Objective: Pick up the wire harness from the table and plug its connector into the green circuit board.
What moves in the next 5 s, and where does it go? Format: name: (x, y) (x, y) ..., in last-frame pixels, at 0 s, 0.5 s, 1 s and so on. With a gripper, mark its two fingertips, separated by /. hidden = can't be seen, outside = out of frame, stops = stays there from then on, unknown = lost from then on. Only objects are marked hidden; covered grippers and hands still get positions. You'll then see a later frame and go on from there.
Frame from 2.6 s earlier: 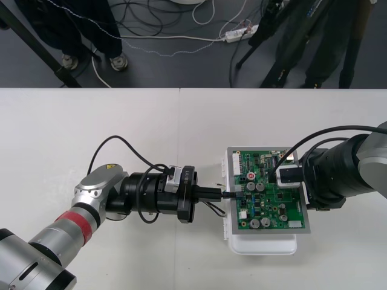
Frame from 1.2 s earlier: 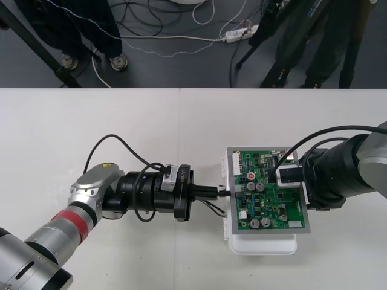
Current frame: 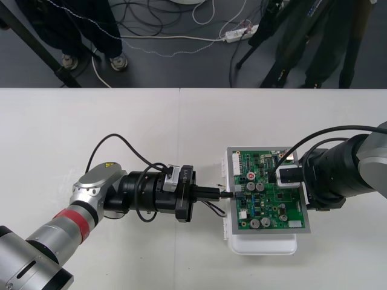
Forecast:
left gripper: (220, 192)/(219, 197) (220, 192)/(219, 197) (221, 192)/(220, 197) (222, 193)/(221, 197) (223, 193)/(222, 198) (223, 192)/(222, 197) (224, 191)/(224, 196) (226, 191)/(226, 196) (228, 191)/(227, 196) (228, 190)/(227, 195) (218, 182)/(216, 193)

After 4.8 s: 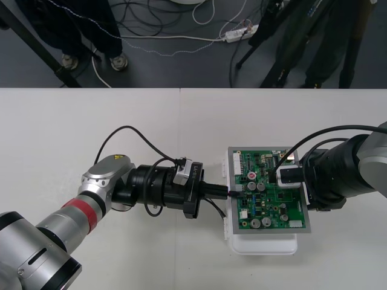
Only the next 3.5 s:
left gripper: (228, 190)/(227, 196) (202, 169)/(199, 190) (177, 148)/(170, 184) (120, 119)/(107, 162) (80, 80)/(64, 128) (76, 61)/(59, 109) stops
right gripper: (299, 164)/(305, 207) (299, 164)/(305, 207) (299, 164)/(305, 207) (303, 160)/(314, 203) (313, 140)/(329, 187) (320, 114)/(336, 169) (325, 103)/(340, 156) (327, 100)/(341, 150)

